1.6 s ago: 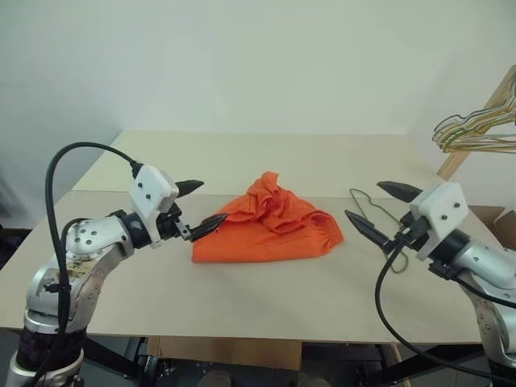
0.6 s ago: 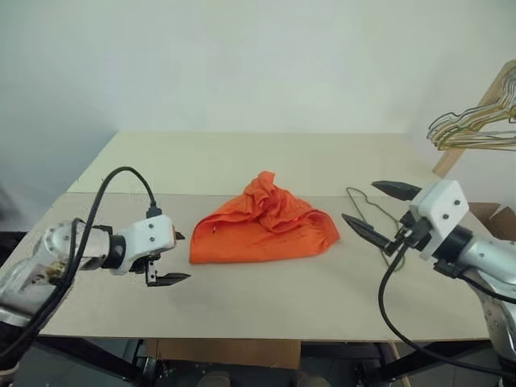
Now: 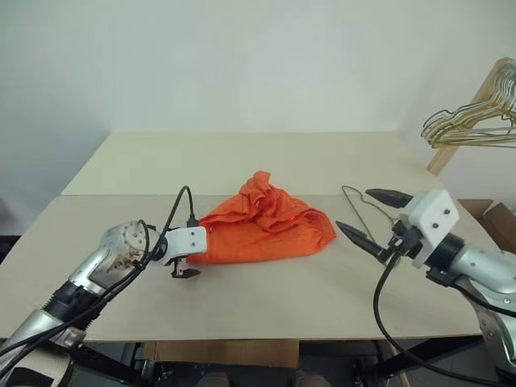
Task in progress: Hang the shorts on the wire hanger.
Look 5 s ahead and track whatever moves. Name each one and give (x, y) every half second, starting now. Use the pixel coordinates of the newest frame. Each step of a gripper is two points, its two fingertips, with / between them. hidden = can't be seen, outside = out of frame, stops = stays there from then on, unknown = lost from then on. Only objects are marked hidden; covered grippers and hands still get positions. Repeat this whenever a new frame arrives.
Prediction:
orange shorts: (261, 228) (262, 224) (262, 219) (256, 215) (252, 217) (252, 243) (250, 172) (248, 77) (253, 167) (231, 233) (236, 259)
green wire hanger: (381, 221) (380, 220) (379, 220) (374, 219) (372, 218) (371, 218) (371, 216) (370, 211) (359, 206) (358, 212) (370, 218)
left gripper: (199, 245)/(201, 273) (201, 228)/(203, 247) (203, 212)/(204, 221) (200, 200)/(201, 203) (195, 207)/(195, 211) (182, 240)/(182, 245) (171, 147)/(172, 151) (173, 25)/(174, 26) (186, 156)/(187, 161) (166, 284)/(164, 291) (185, 329)/(181, 342)
right gripper: (365, 191)/(335, 221) (348, 207)/(330, 238) (330, 223)/(324, 254) (314, 223)/(313, 250) (310, 232)/(310, 245) (328, 255)/(328, 261) (340, 156)/(340, 162) (339, 40)/(337, 44) (321, 173)/(320, 177) (304, 231)/(304, 236) (317, 264)/(321, 272)

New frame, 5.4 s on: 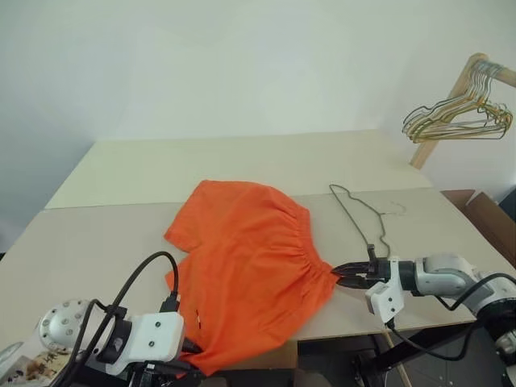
orange shorts: (244, 270) (251, 274) (250, 276) (249, 275) (251, 276) (247, 277) (244, 278) (239, 278) (232, 280) (225, 281) (225, 281)
green wire hanger: (370, 218) (378, 223) (380, 221) (379, 219) (377, 220) (381, 197) (360, 164) (336, 151) (315, 149) (296, 148) (295, 150)
left gripper: (203, 351)/(199, 369) (190, 265)/(190, 289) (258, 187)/(264, 208) (265, 189)/(269, 211) (265, 191)/(269, 213) (265, 187)/(268, 209) (262, 184)/(266, 206) (245, 148)/(253, 171) (252, 155)/(257, 181) (258, 165)/(259, 188) (256, 178)/(257, 183)
right gripper: (331, 271)/(335, 282) (366, 251)/(369, 270) (385, 233)/(396, 243) (390, 250)/(399, 256) (388, 244)/(390, 247) (399, 217)/(399, 221) (405, 193)/(406, 198) (401, 162)/(400, 166) (388, 155)/(386, 160) (375, 149)/(373, 154) (376, 146)/(373, 151)

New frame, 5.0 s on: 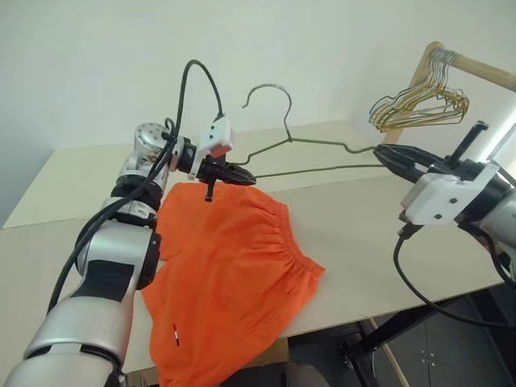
orange shorts: (225, 281) (226, 281) (231, 279) (236, 277) (239, 277) (242, 276) (248, 276) stops
green wire hanger: (295, 150) (288, 160) (285, 172) (283, 185) (282, 195) (319, 216) (382, 243) (381, 254) (378, 251) (360, 246) (349, 240)
left gripper: (256, 179)/(256, 182) (247, 187)/(247, 191) (244, 198)/(244, 202) (242, 209)/(241, 213) (240, 209)/(239, 221) (238, 189)/(237, 225) (231, 186)/(235, 225) (235, 196)/(239, 236) (234, 200)/(238, 239) stops
right gripper: (376, 146)/(373, 151) (372, 160)/(353, 210) (355, 184)/(343, 215) (337, 209)/(333, 220) (329, 230)/(328, 234) (353, 268)/(352, 271) (393, 306)/(393, 309) (386, 310)/(386, 312) (385, 308)/(385, 310) (362, 297)/(362, 299) (350, 288)/(350, 291)

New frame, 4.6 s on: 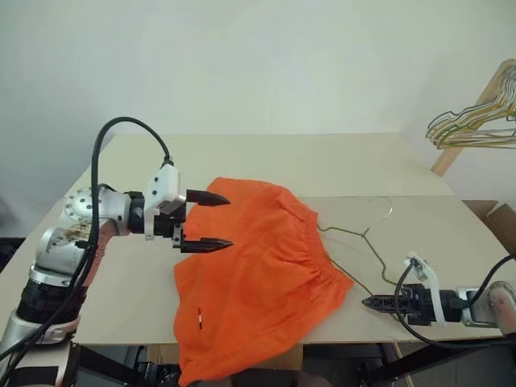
orange shorts: (253, 274) (249, 275) (245, 275) (240, 275) (239, 271) (236, 273) (232, 278) (230, 281) stops
green wire hanger: (360, 248) (347, 238) (335, 231) (325, 231) (321, 214) (303, 204) (289, 205) (284, 204) (282, 202) (283, 201) (285, 199)
left gripper: (231, 202)/(234, 244) (235, 200)/(238, 241) (238, 198)/(241, 240) (237, 201)/(241, 243) (234, 196)/(239, 238) (235, 158)/(237, 201) (238, 159)/(233, 199) (239, 193)/(229, 222) (232, 210)/(232, 215) (234, 216)/(234, 221) (236, 217)/(236, 221)
right gripper: (362, 301)/(362, 303) (347, 285)/(347, 287) (333, 273)/(333, 275) (325, 270)/(325, 273) (323, 259)/(323, 262) (319, 248)/(319, 252) (315, 247)/(315, 250) (315, 246)/(315, 250) (324, 236)/(321, 244) (358, 226)/(341, 251) (339, 274)/(324, 290)

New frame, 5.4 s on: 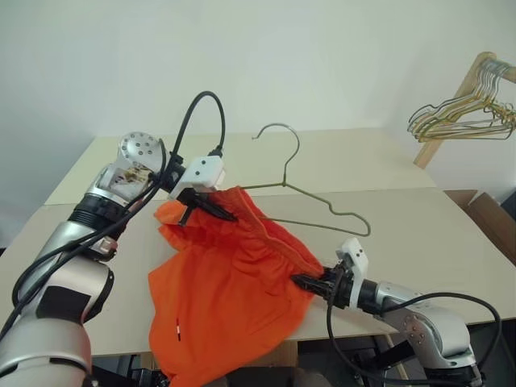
orange shorts: (231, 282) (243, 285) (271, 285) (275, 284) (271, 282) (282, 281) (282, 282) (281, 283) (279, 284) (277, 284) (274, 285)
green wire hanger: (286, 197) (284, 201) (275, 220) (273, 235) (274, 228) (285, 222) (287, 219) (289, 218) (287, 220) (286, 222) (285, 223)
left gripper: (237, 216)/(237, 220) (235, 223)/(235, 228) (227, 237)/(226, 241) (224, 244)/(223, 249) (231, 241)/(230, 246) (241, 236)/(240, 241) (242, 235)/(242, 239) (244, 234)/(244, 238) (243, 235)/(243, 239) stops
right gripper: (293, 275)/(290, 278) (314, 266)/(312, 269) (344, 260)/(343, 263) (345, 252)/(344, 255) (354, 233)/(346, 260) (342, 215)/(330, 248) (336, 233)/(329, 251) (331, 248)/(329, 252) (336, 227)/(331, 241) (341, 205)/(333, 229) (326, 183)/(315, 215)

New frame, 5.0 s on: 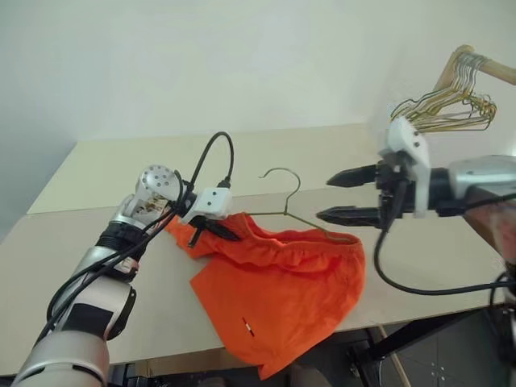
green wire hanger: (285, 223) (285, 222) (285, 221) (287, 221) (290, 220) (292, 218) (294, 217) (296, 219) (297, 217) (295, 216) (293, 213)
left gripper: (241, 236)/(240, 240) (241, 236)/(240, 240) (240, 235)/(239, 239) (235, 213)/(227, 247) (219, 222)/(213, 243) (207, 236)/(206, 241) (201, 242)/(201, 247) (198, 253)/(198, 258) (204, 224)/(201, 239) (222, 207)/(215, 237) (254, 211)/(245, 242)
right gripper: (326, 183)/(315, 215) (304, 199)/(298, 217) (282, 215)/(281, 219) (285, 216)/(284, 219) (287, 215)/(286, 218) (290, 214)/(289, 217) (292, 213)/(291, 216) (294, 214)/(293, 218) (295, 213)/(294, 216) (294, 212)/(293, 215) (292, 209)/(291, 212)

